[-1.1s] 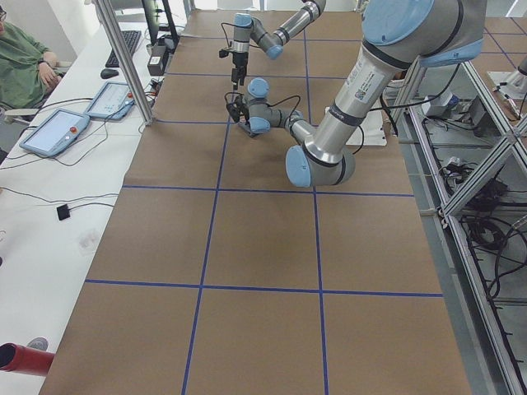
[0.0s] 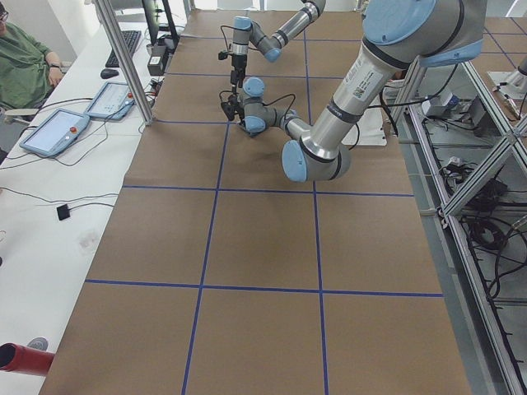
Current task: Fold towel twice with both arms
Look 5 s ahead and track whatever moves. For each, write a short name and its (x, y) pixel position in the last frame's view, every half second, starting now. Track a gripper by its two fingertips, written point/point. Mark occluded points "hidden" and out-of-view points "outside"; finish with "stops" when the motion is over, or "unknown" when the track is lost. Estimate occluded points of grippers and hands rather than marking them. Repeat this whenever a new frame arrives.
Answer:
robot's left gripper: (241, 122)/(232, 107) (237, 120)/(228, 105) (244, 123)/(234, 107) (251, 130)/(242, 114) (253, 131)/(244, 116) (249, 127)/(240, 111) (228, 133)/(222, 114) (205, 168)/(206, 148) (181, 203)/(188, 182) (185, 212)/(193, 190) (203, 239)/(209, 215)
robot's right gripper: (235, 91)/(240, 87) (230, 85)/(236, 82) (226, 77)/(232, 75) (224, 75)/(230, 73) (223, 72)/(229, 70) (220, 67)/(228, 65) (216, 52)/(222, 51) (216, 49)/(219, 43) (220, 34)/(220, 26) (223, 19)/(224, 11) (232, 17)/(233, 9)

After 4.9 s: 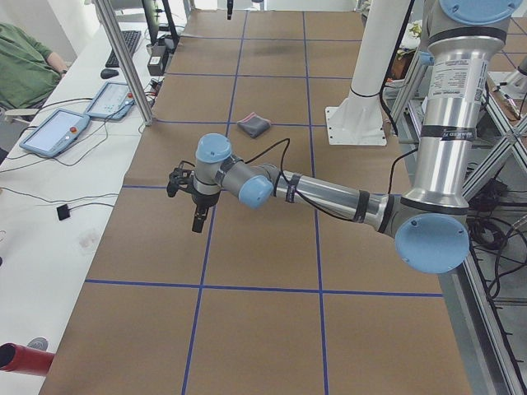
robot's left gripper: (197, 230)/(204, 207) (214, 265)/(223, 241) (220, 275)/(228, 248) (238, 281)/(243, 252) (237, 281)/(242, 252) (230, 285)/(237, 256) stops
robot's right gripper: (230, 18)/(230, 10) (236, 11)/(237, 4) (240, 1)/outside (251, 4)/outside (254, 6)/(256, 1) (254, 7)/(256, 2) (257, 9)/(257, 4) (257, 7)/(258, 1) stops

